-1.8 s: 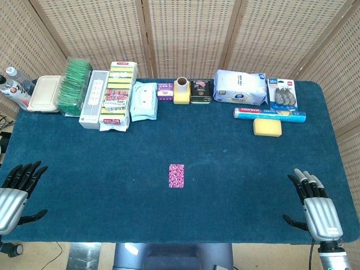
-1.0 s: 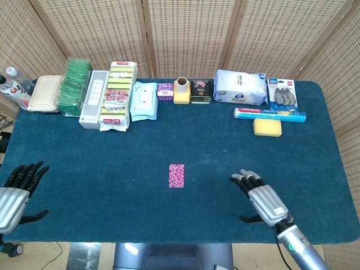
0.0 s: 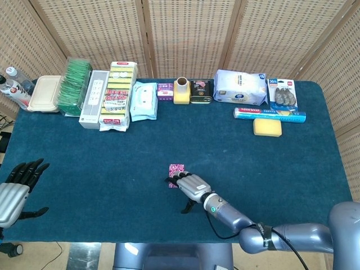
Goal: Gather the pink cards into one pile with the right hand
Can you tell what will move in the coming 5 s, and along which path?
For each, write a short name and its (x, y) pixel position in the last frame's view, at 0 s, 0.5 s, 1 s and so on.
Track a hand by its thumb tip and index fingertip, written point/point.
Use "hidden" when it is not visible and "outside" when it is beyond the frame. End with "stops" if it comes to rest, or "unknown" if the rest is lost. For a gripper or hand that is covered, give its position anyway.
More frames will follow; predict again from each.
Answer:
pink patterned card: (177, 175) (177, 175) (183, 168) (205, 153) (216, 147) stops
pink patterned card: hidden hidden (182, 169) (183, 169) (183, 169) (183, 169) (183, 169) (184, 169) (192, 168) (204, 169) (204, 169)
right robot hand: (181, 212)/(165, 180) (186, 209)/(171, 179) (192, 201)/(179, 171) (206, 185)/(199, 155) (212, 176)/(207, 146) (195, 193)/(184, 162) (184, 200)/(173, 168) (190, 194)/(180, 164) (199, 193)/(190, 163) (223, 196)/(216, 165) (227, 200)/(220, 167)

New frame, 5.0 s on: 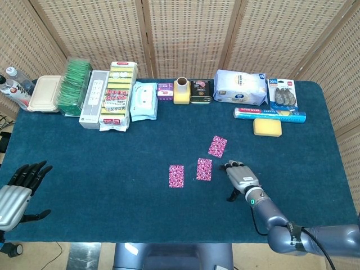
pink patterned card: (204, 169) (204, 169) (204, 169) (204, 169) (209, 170) (220, 171) (226, 171) stops
right robot hand: (227, 200)/(220, 167) (214, 198)/(204, 167) (205, 195)/(194, 164) (205, 192)/(195, 161) (211, 191)/(200, 160) (226, 194)/(218, 162) (233, 192)/(226, 160) (235, 185)/(230, 156) (232, 184)/(230, 157) (228, 184)/(227, 157) (228, 183)/(227, 156)

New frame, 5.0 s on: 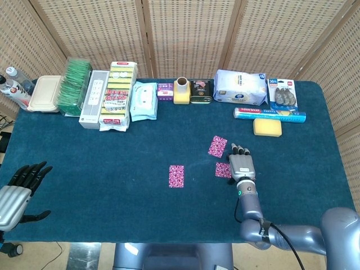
pink patterned card: (227, 170) (227, 170) (227, 170) (226, 171) (225, 171) (217, 171) (219, 165) (221, 154) (219, 147) (217, 144) (216, 142)
left robot hand: (51, 211)/(52, 167) (51, 211)/(52, 167) (51, 211)/(52, 167) (51, 211)/(53, 167) (51, 211)/(53, 167) (52, 212)/(54, 168) (52, 212)/(54, 168) (52, 215)/(56, 171) (52, 218)/(58, 173) (50, 218)/(57, 172) (48, 216)/(55, 169)
right robot hand: (228, 183)/(227, 156) (228, 182)/(227, 157) (227, 182)/(227, 158) (227, 181)/(226, 158) (225, 182)/(225, 159) (218, 181)/(215, 158) (221, 176)/(219, 154) (221, 165)/(226, 145) (217, 157)/(231, 140) (211, 151)/(230, 139) (209, 147)/(230, 139)

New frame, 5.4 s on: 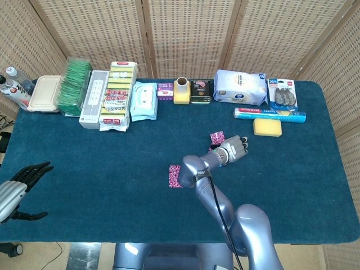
left robot hand: (47, 213)/(54, 167) (47, 213)/(53, 167) (46, 213)/(52, 166) (48, 213)/(54, 167) (53, 217)/(62, 172) (58, 218)/(67, 174) stops
right robot hand: (210, 147)/(232, 139) (210, 148)/(230, 140) (207, 147)/(226, 138) (200, 144)/(217, 132) (195, 156)/(203, 137) (198, 179)/(191, 153) (189, 185)/(170, 163) (183, 183)/(158, 170) (181, 183)/(157, 172) (180, 182)/(157, 174) (179, 182)/(156, 175)

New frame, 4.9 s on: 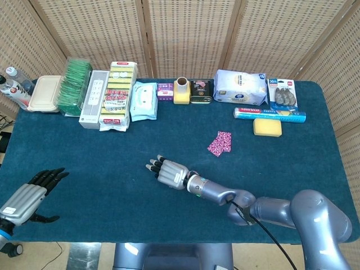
pink patterned card: (177, 176) (177, 176) (177, 176) (177, 176) (178, 176) (180, 177) (185, 173) (199, 159) hidden hidden hidden
right robot hand: (179, 182)/(156, 175) (180, 181)/(157, 175) (182, 181)/(159, 175) (184, 180)/(161, 175) (184, 180)/(162, 176) (185, 181)/(165, 177) (188, 177)/(168, 172) (201, 163)/(181, 154) (219, 148)/(201, 136) (225, 145)/(208, 131) (225, 146)/(208, 133)

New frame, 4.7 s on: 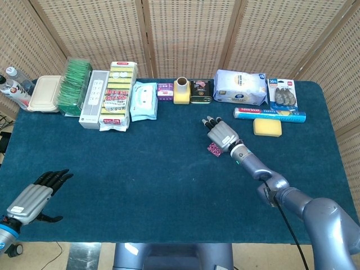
right robot hand: (225, 145)/(208, 132) (224, 146)/(207, 133) (226, 145)/(209, 132) (234, 142)/(217, 126) (237, 145)/(219, 127) (234, 149)/(218, 127) (232, 151)/(216, 128) (232, 149)/(216, 126) (234, 149)/(218, 124) (236, 154)/(223, 129) (231, 153)/(217, 129)

